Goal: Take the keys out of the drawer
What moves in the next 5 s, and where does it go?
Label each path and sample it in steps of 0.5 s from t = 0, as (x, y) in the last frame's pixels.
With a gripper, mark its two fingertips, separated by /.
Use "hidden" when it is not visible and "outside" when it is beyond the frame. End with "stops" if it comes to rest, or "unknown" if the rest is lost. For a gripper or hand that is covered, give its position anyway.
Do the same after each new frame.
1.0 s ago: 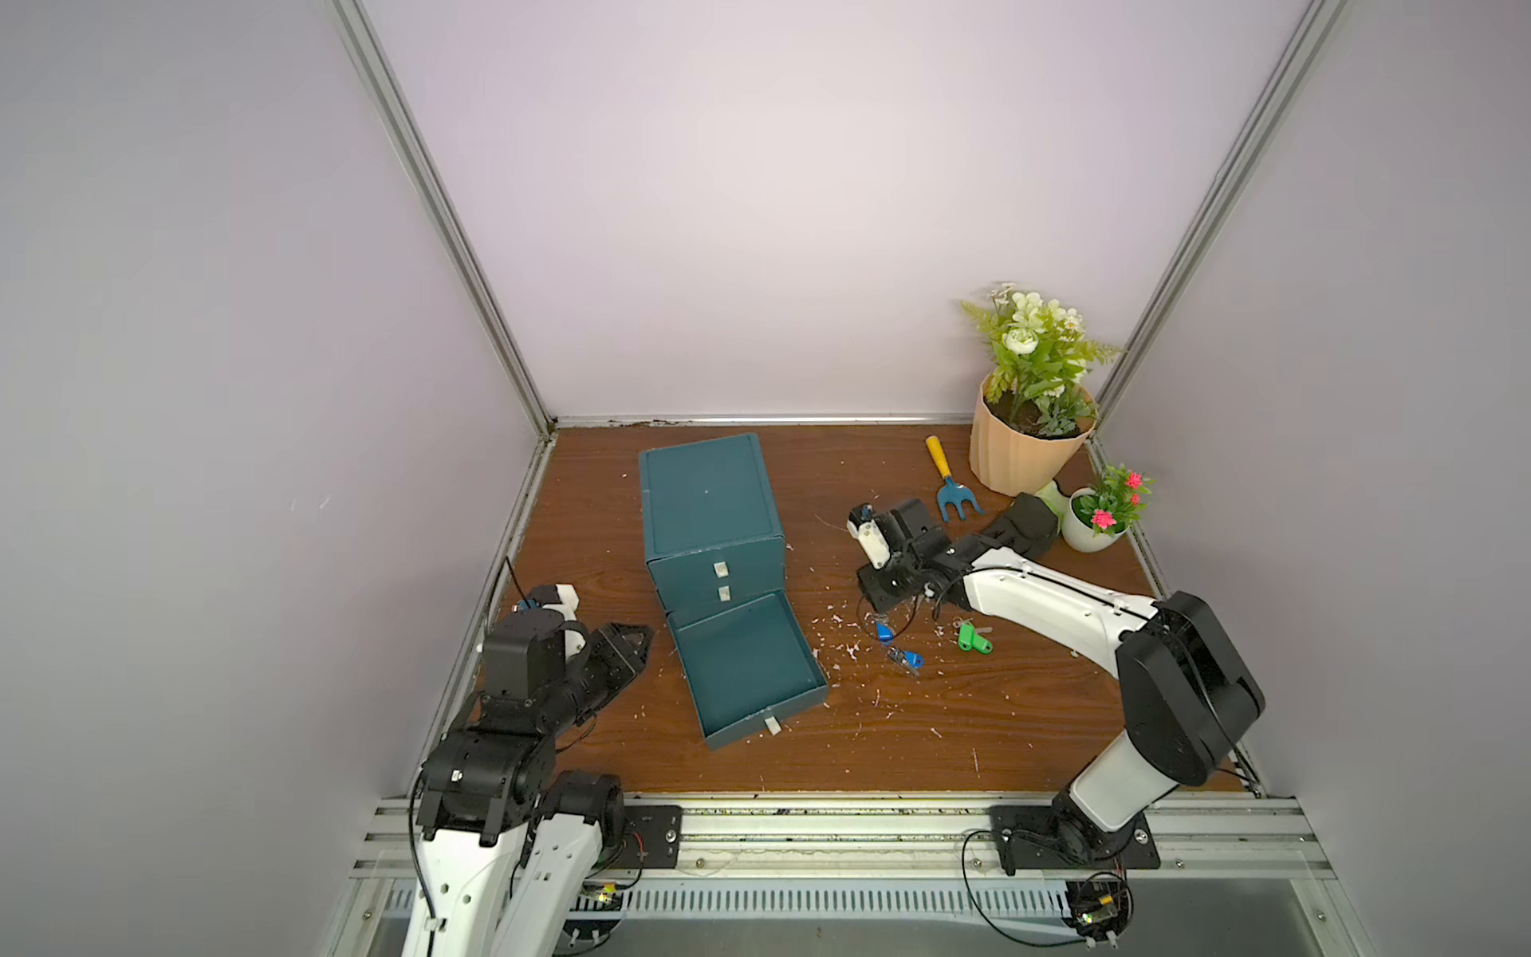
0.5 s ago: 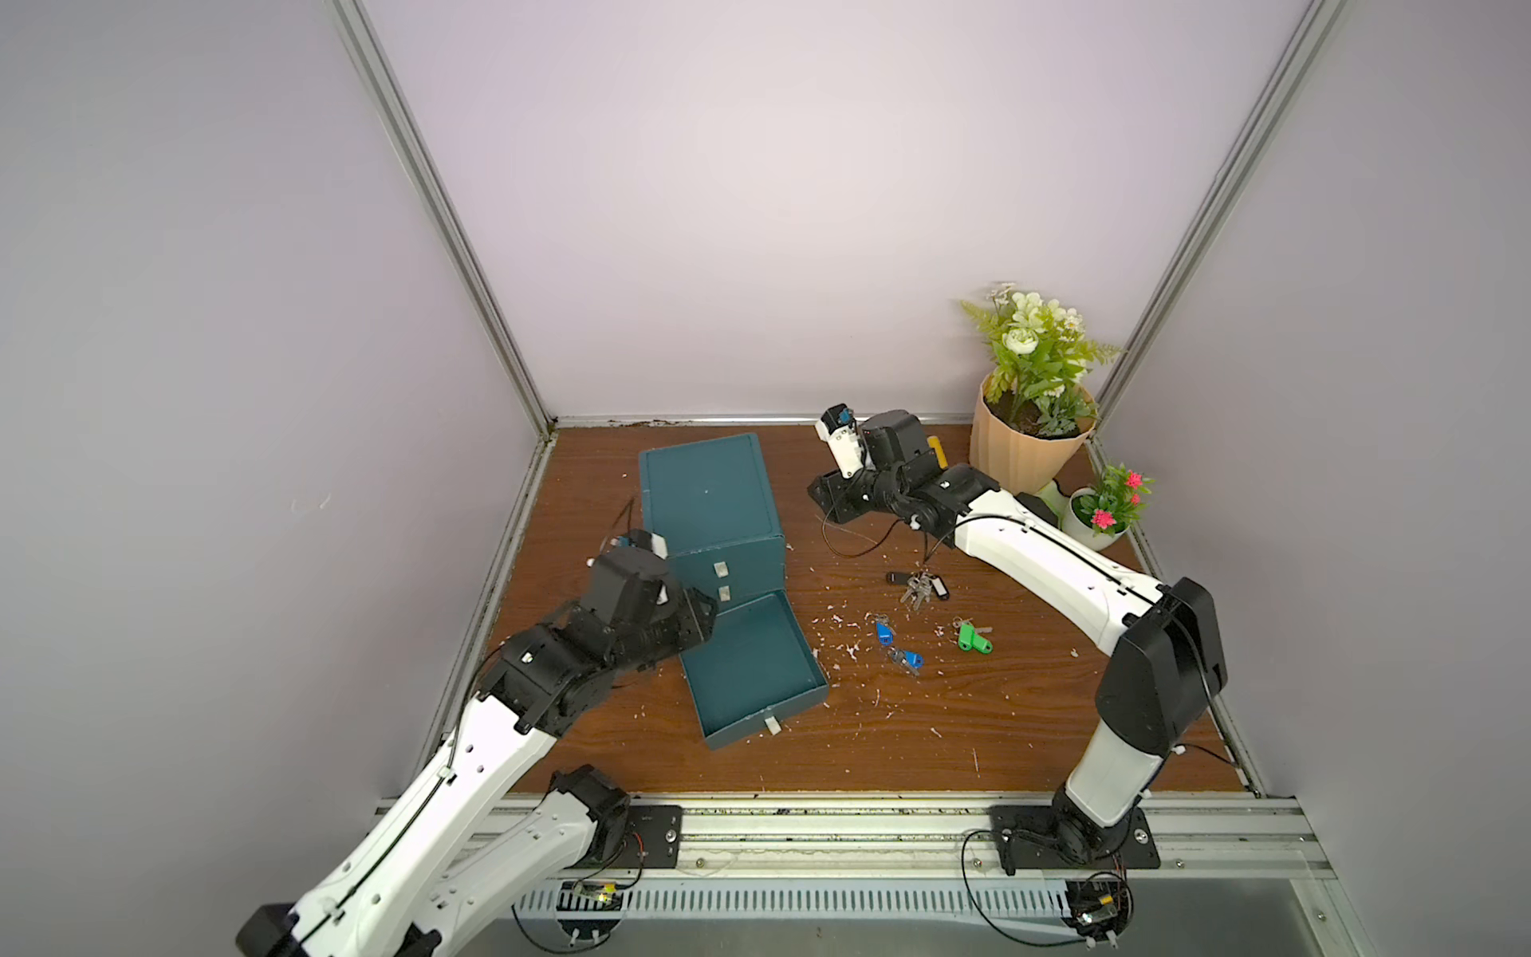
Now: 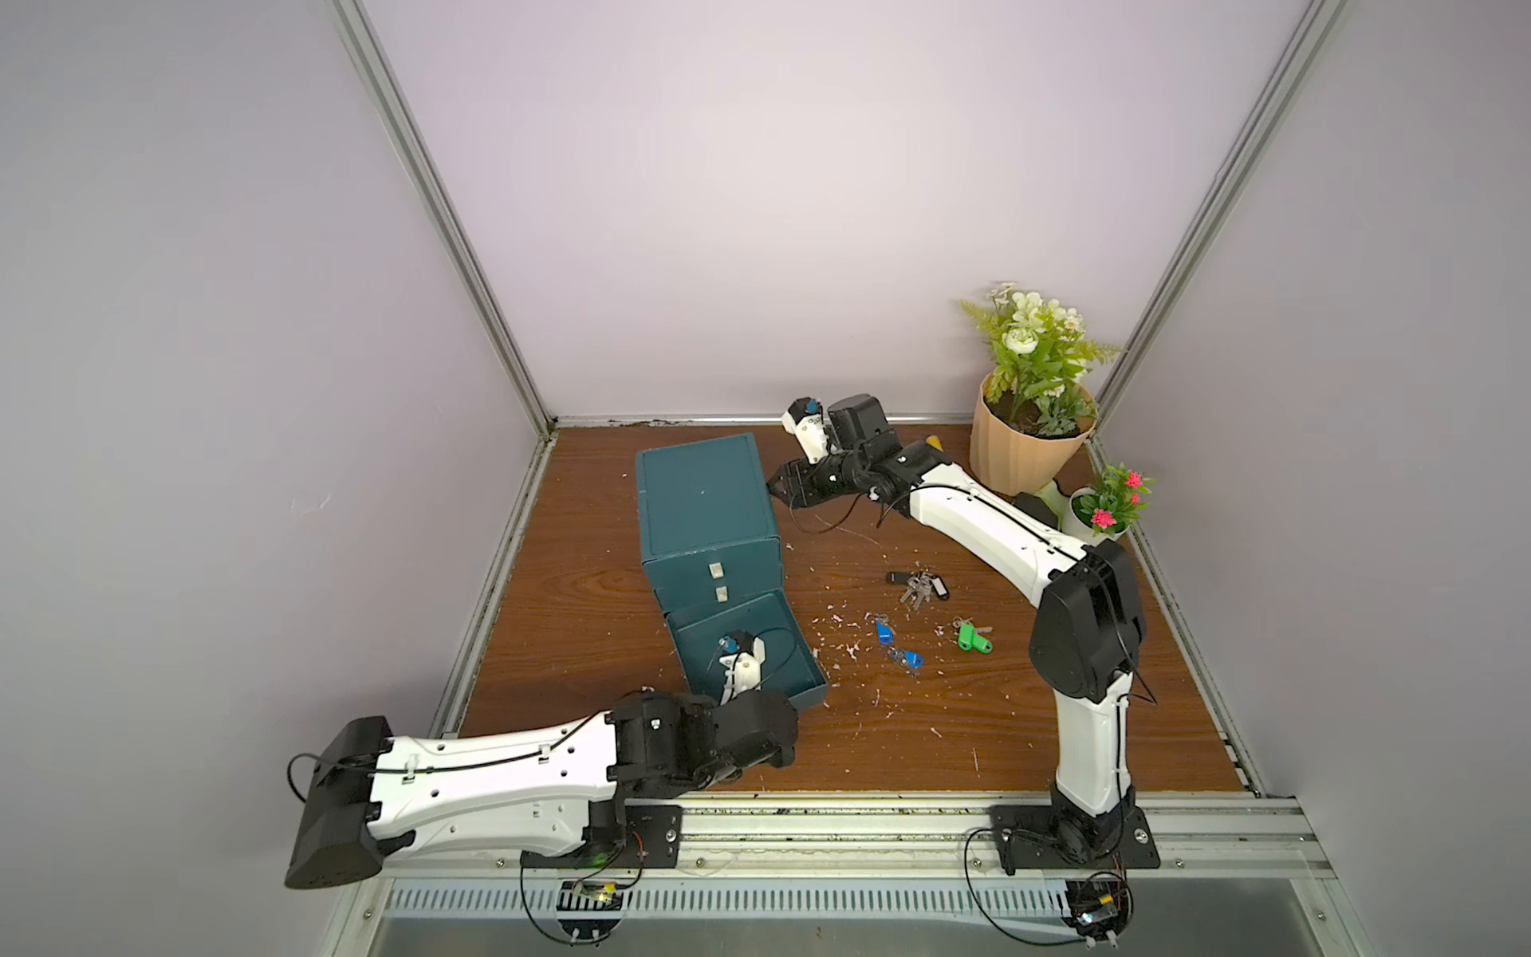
teal drawer with pale pull tab: (749, 668) (744, 663) (732, 654) (727, 643) (724, 631) (722, 623) (721, 616) (716, 610) (712, 604) (701, 589) (701, 589)
robot's left gripper: (781, 715)/(795, 712) (733, 728)/(742, 722) (707, 706)/(718, 696) (704, 691)/(716, 679) (701, 661)/(712, 647) (687, 662)/(701, 646) (686, 648)/(699, 629) (702, 637)/(719, 615) (673, 569)/(716, 551) (561, 598)/(612, 582) (579, 581)/(629, 570)
robot's right gripper: (766, 486)/(790, 479) (764, 500)/(788, 493) (763, 475)/(788, 466) (735, 479)/(759, 469) (738, 488)/(760, 479) (738, 490)/(759, 482) (739, 492)/(759, 484) (739, 491)/(759, 482) (790, 441)/(819, 432) (965, 568)/(1000, 563) (979, 573)/(1012, 568)

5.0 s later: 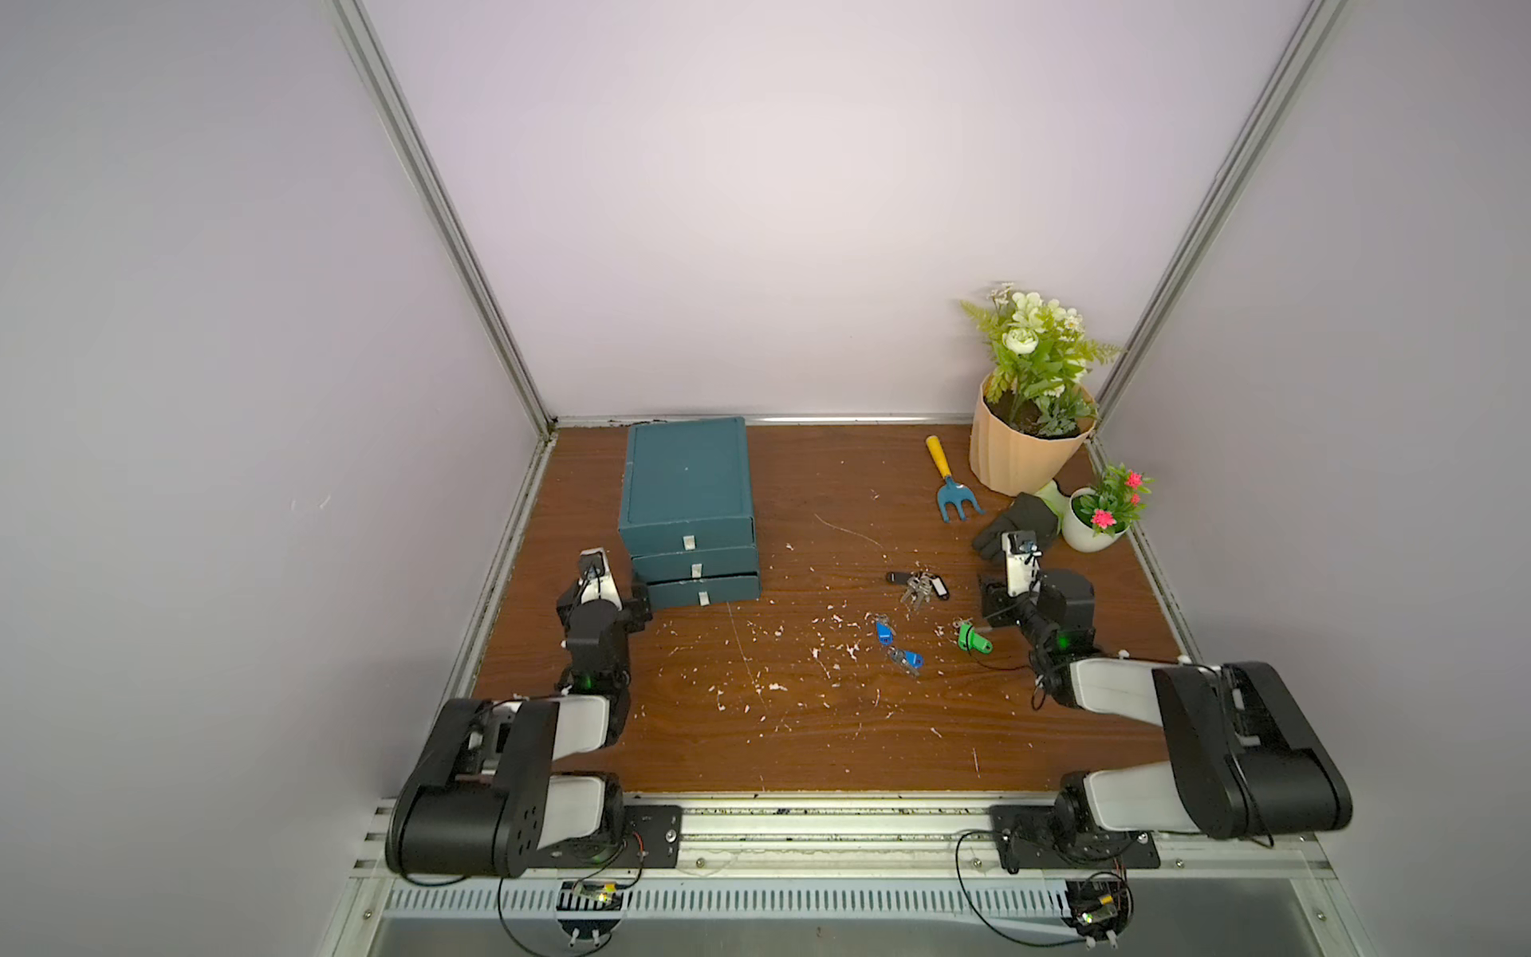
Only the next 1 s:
robot's right gripper: (979, 573)/(1012, 568) (987, 562)/(1033, 558) (992, 560)/(1049, 560)

